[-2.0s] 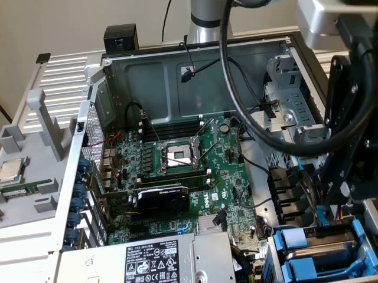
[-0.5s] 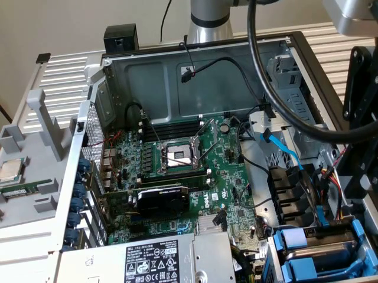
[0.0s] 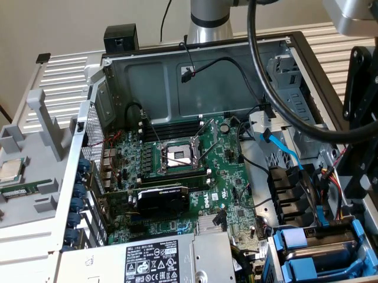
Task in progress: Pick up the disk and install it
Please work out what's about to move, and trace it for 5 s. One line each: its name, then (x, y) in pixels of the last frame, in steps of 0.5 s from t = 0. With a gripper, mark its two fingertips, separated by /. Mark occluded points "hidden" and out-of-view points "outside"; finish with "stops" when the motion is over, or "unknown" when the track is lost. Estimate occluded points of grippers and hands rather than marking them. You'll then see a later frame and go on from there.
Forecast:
black two-finger gripper: (350, 196)/(361, 198) (351, 192)/(367, 199) (351, 189)/(374, 201) (350, 189)/(373, 201) (349, 191)/(372, 203) (349, 193)/(370, 204) (349, 194)/(369, 205) (349, 196)/(368, 205) (349, 197)/(366, 206) (349, 199)/(364, 207) (349, 200)/(363, 207)

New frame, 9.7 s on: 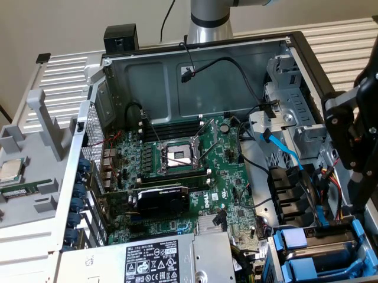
black two-finger gripper: (353, 206)/(359, 208) (349, 204)/(355, 206) (347, 204)/(353, 206) (346, 205)/(352, 206) (337, 207)/(343, 209) (329, 210)/(336, 212) (328, 214)/(335, 216) (327, 218)/(333, 220) (326, 222)/(332, 224) (324, 226)/(331, 228) (324, 227)/(330, 229)

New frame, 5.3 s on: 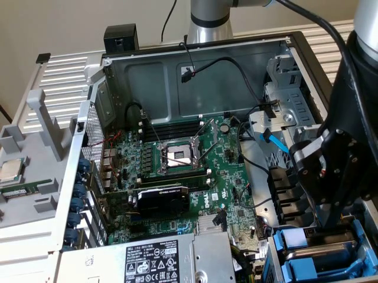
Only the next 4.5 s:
black two-finger gripper: (323, 228)/(330, 230) (322, 229)/(329, 231) (322, 230)/(328, 231) (321, 230)/(328, 232) (321, 230)/(328, 232) (324, 225)/(331, 227) (329, 216)/(335, 218) (334, 211)/(341, 212) (340, 205)/(346, 207) (344, 200)/(350, 202)

